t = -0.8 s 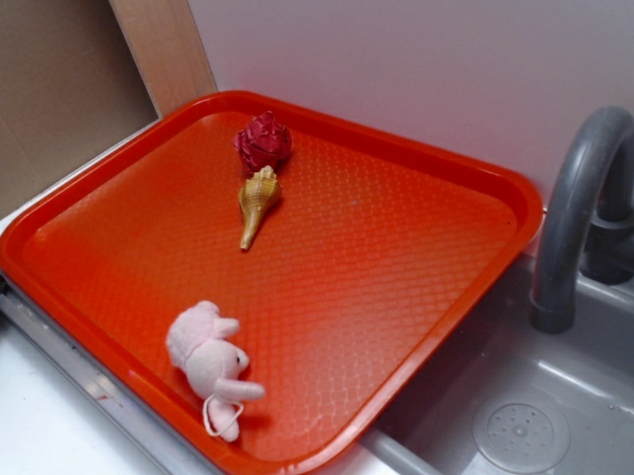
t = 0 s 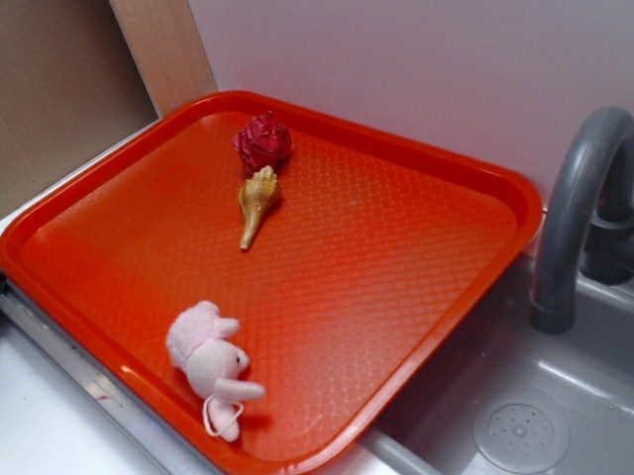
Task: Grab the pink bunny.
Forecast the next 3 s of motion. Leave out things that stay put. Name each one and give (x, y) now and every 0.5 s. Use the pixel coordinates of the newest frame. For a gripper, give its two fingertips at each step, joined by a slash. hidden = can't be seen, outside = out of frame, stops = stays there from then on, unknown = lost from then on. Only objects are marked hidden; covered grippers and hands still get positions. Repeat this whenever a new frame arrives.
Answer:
pink plush bunny: (210, 362) (211, 363) (212, 365) (214, 366) (186, 331) (150, 286) (129, 259)
robot's right gripper: outside (18, 138)/(82, 142) (94, 274)/(175, 280) (152, 344)/(233, 347) (219, 360)/(295, 358) (221, 344)/(273, 353) (87, 149)/(134, 155)

